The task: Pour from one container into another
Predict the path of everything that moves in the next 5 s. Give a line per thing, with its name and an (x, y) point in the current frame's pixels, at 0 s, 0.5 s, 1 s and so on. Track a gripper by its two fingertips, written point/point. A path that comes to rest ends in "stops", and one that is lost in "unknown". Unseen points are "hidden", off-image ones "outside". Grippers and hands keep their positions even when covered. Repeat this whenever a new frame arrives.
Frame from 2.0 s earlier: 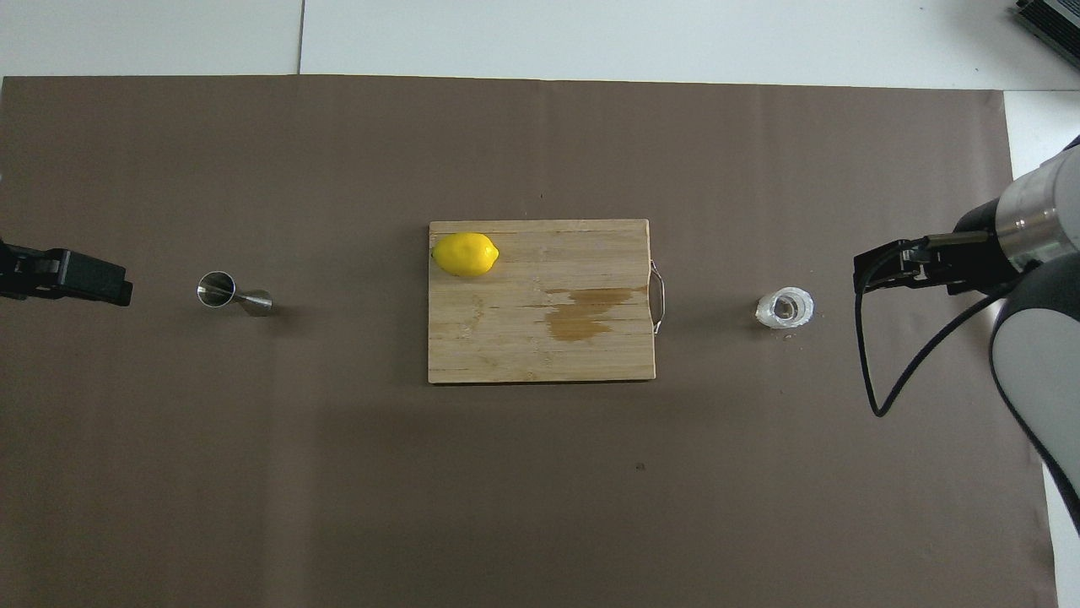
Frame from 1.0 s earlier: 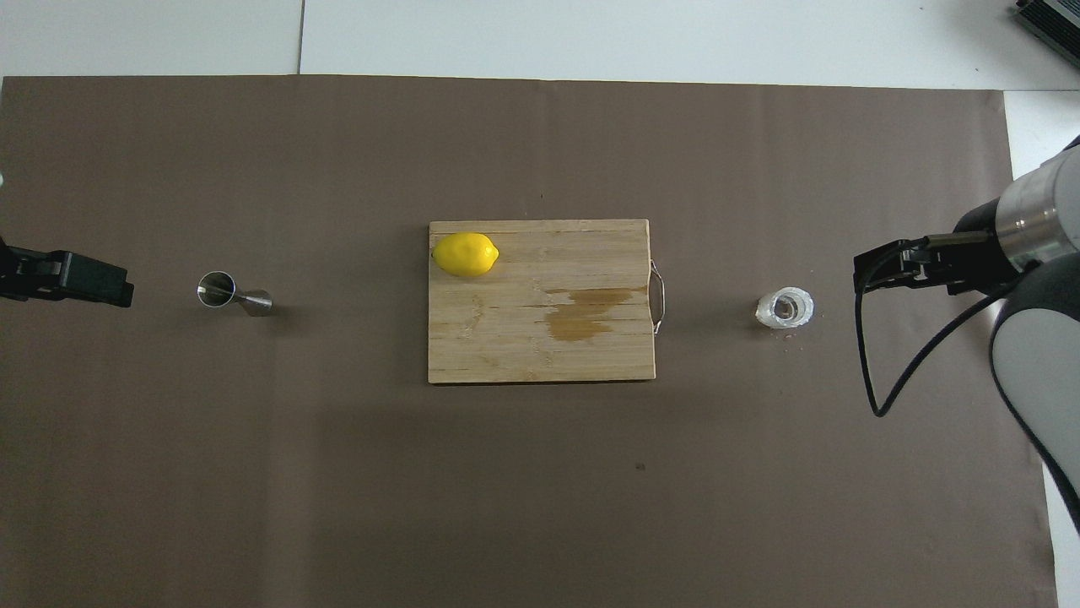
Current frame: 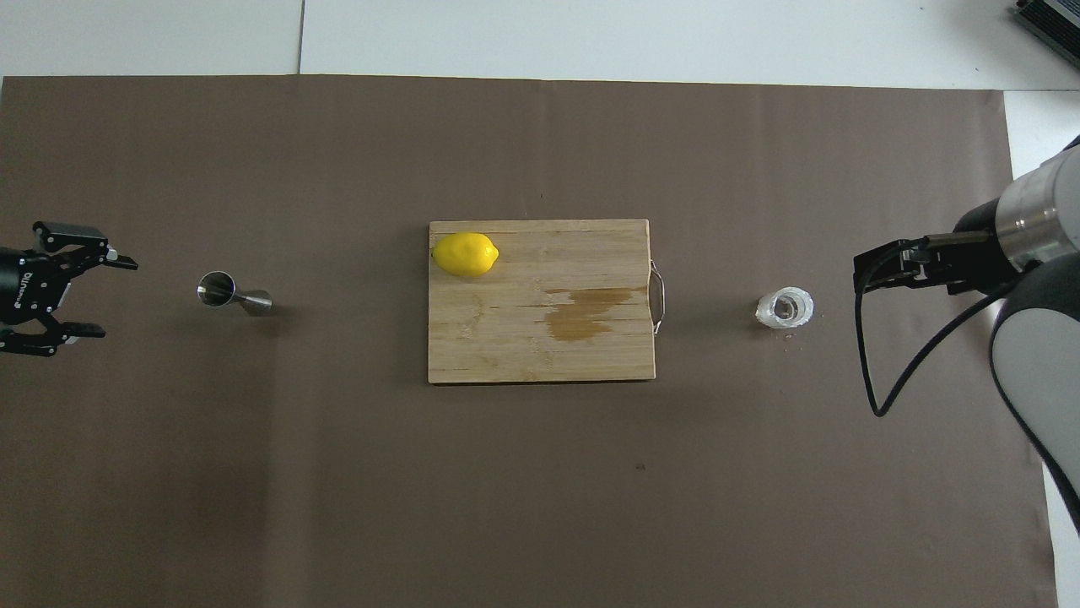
steel jigger: (233, 294) (233, 294) (233, 294) (233, 294) (233, 294) (233, 294) (233, 294) (233, 294) (233, 293) (234, 279) (260, 237)
robot's left gripper: (124, 264)/(92, 326) (140, 256)/(161, 323) (166, 286)/(198, 342) (192, 278)/(232, 327) (180, 268)/(226, 313) (187, 265)/(234, 311) (189, 268)/(235, 312) (189, 266)/(235, 310) (203, 271)/(232, 298) (204, 253)/(229, 278) (231, 212)/(256, 240)

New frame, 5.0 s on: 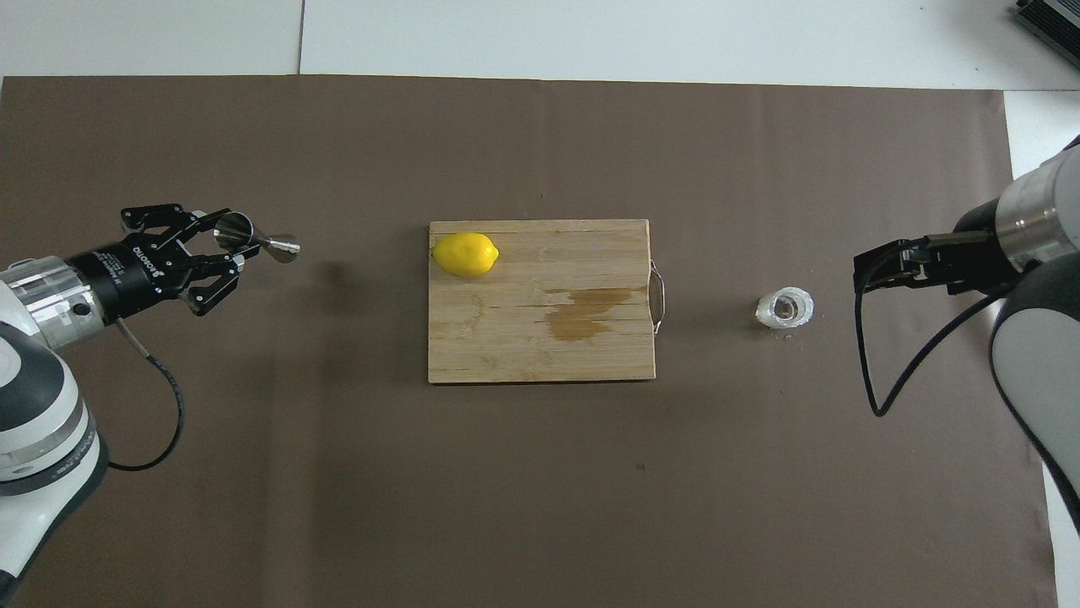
steel jigger: (253, 238) (372, 223) (507, 251) (560, 268) (593, 286) (601, 297) stops
robot's left gripper: (223, 214)/(248, 242) (351, 194)/(375, 225) (493, 223)/(520, 252) (554, 239)/(580, 268) (589, 270)/(612, 299) (593, 274)/(615, 302) (576, 259)/(618, 312) (558, 213)/(595, 279) (475, 152)/(498, 230) (350, 109)/(344, 198) (260, 138)/(220, 203)

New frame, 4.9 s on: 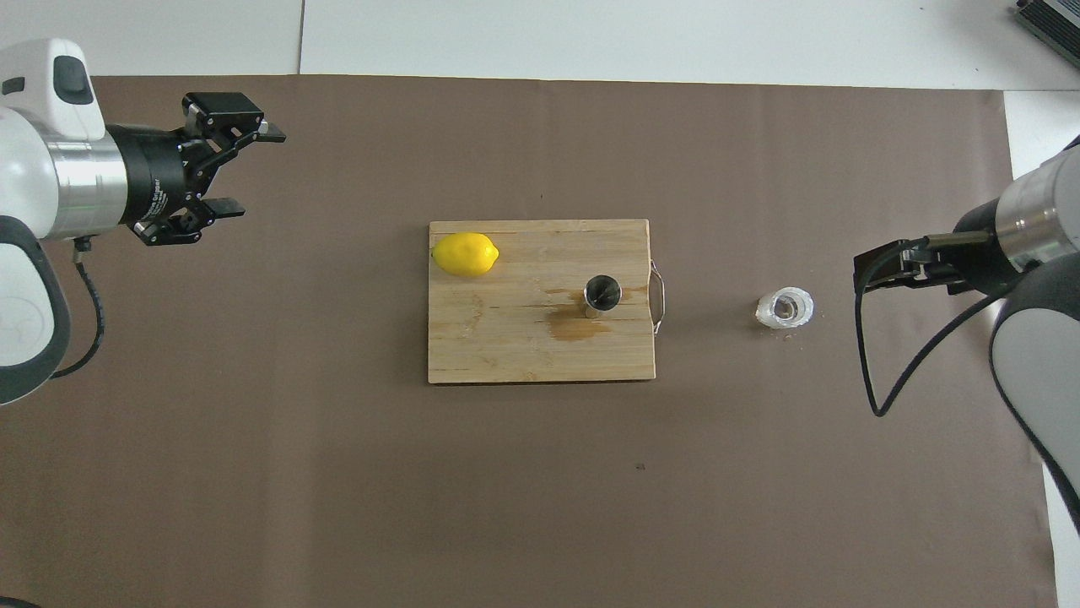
robot's left gripper: (271, 132)/(234, 201) (257, 204)/(192, 240) (209, 287)/(128, 280) (153, 297)/(61, 286) (157, 302)/(66, 290) (140, 295)/(48, 286) (135, 280)/(39, 276) (146, 280)/(50, 276) (155, 284)/(59, 279) (145, 286)/(50, 283) (154, 289)/(59, 285)
robot's right gripper: (949, 283)/(862, 282) (949, 283)/(862, 282) (949, 283)/(862, 282) (949, 283)/(862, 282) (949, 283)/(862, 282) (948, 283)/(861, 283) (939, 284)/(852, 284) (905, 276)/(826, 295) (884, 261)/(825, 303) (870, 262)/(827, 312) (857, 266)/(829, 325)

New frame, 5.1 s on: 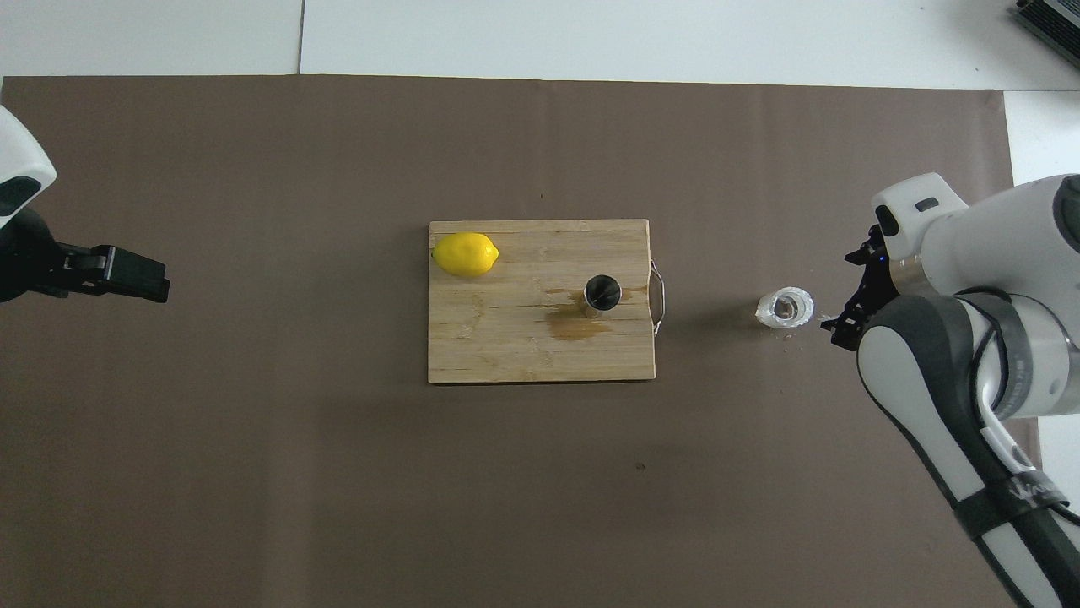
small clear glass: (785, 307) (785, 307) (785, 307) (785, 307) (785, 307) (785, 307) (785, 307) (784, 308) (781, 310) (774, 296) (747, 281)
robot's right gripper: (851, 262)/(829, 324) (831, 259)/(829, 322) (826, 264)/(832, 325) (834, 268)/(840, 329) (821, 277)/(828, 336) (806, 291)/(815, 349) (793, 285)/(803, 343) (774, 286)/(784, 342) (769, 295)/(773, 326) (764, 283)/(767, 314) (739, 267)/(739, 301)

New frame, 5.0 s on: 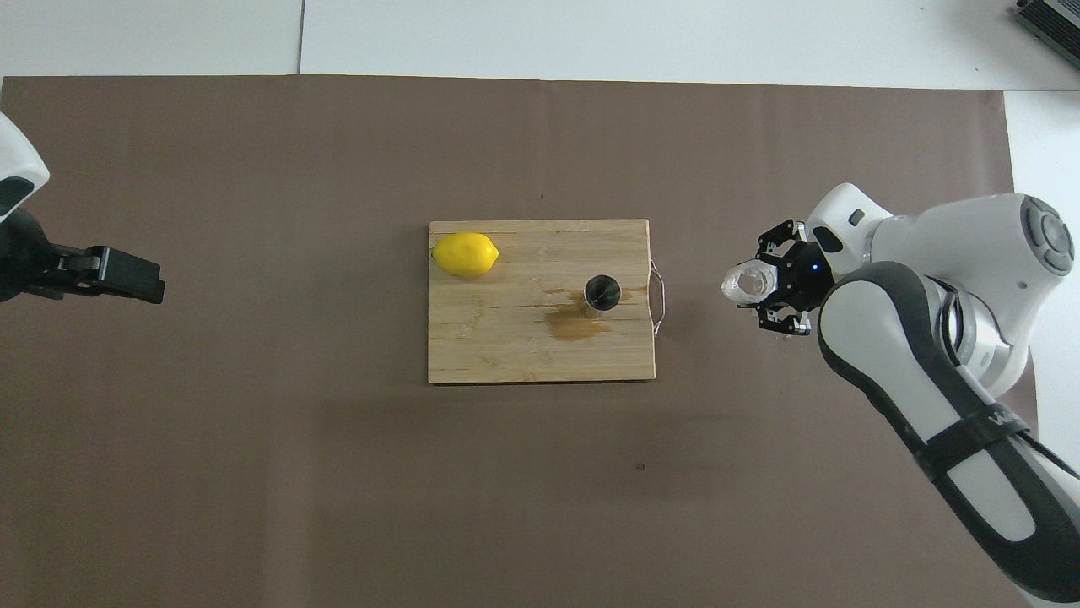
small clear glass: (749, 282) (711, 265) (677, 265) (660, 266) (643, 268) hidden hidden (646, 267) stops
robot's right gripper: (740, 268)/(740, 302) (708, 253)/(704, 288) (682, 254)/(673, 289) (673, 254)/(664, 290) (657, 250)/(649, 287) (650, 247)/(646, 283) (641, 252)/(642, 289) (642, 247)/(647, 283) (647, 245)/(654, 282) stops

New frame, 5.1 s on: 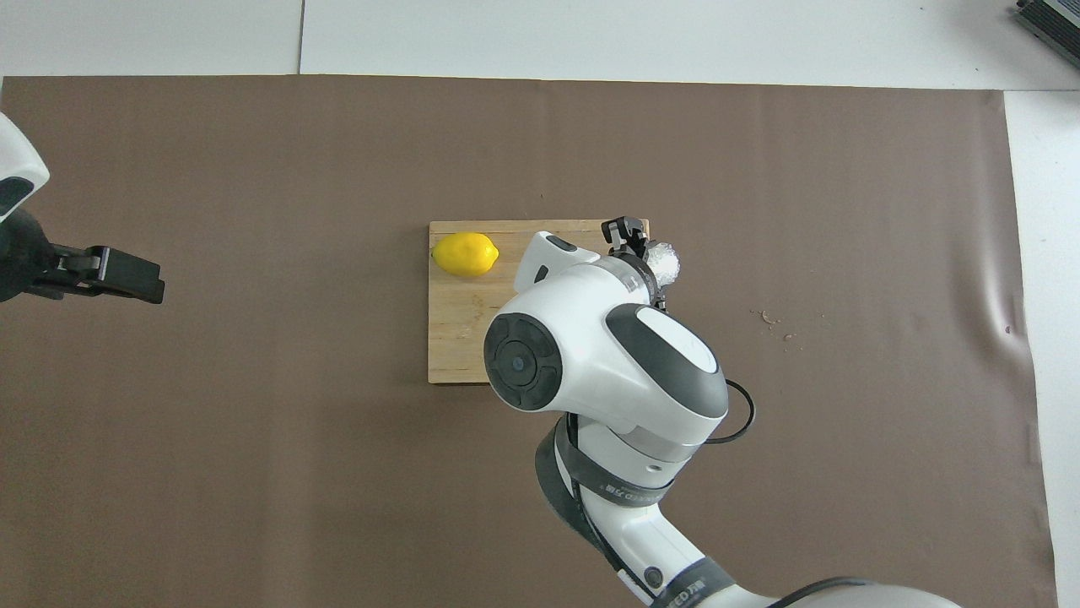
small clear glass: (655, 267) (655, 269) (655, 267) (652, 271) (656, 273) hidden hidden (727, 286) (758, 301) (772, 315) (775, 323)
robot's right gripper: (649, 244)/(660, 280) (649, 246)/(660, 282) (648, 244)/(660, 281) (645, 249)/(655, 285) (643, 255)/(650, 292) (668, 252)/(673, 290) (701, 254)/(704, 290) (728, 276)/(731, 309) (759, 289)/(763, 321) (768, 305)/(774, 336) (769, 304)/(776, 347)

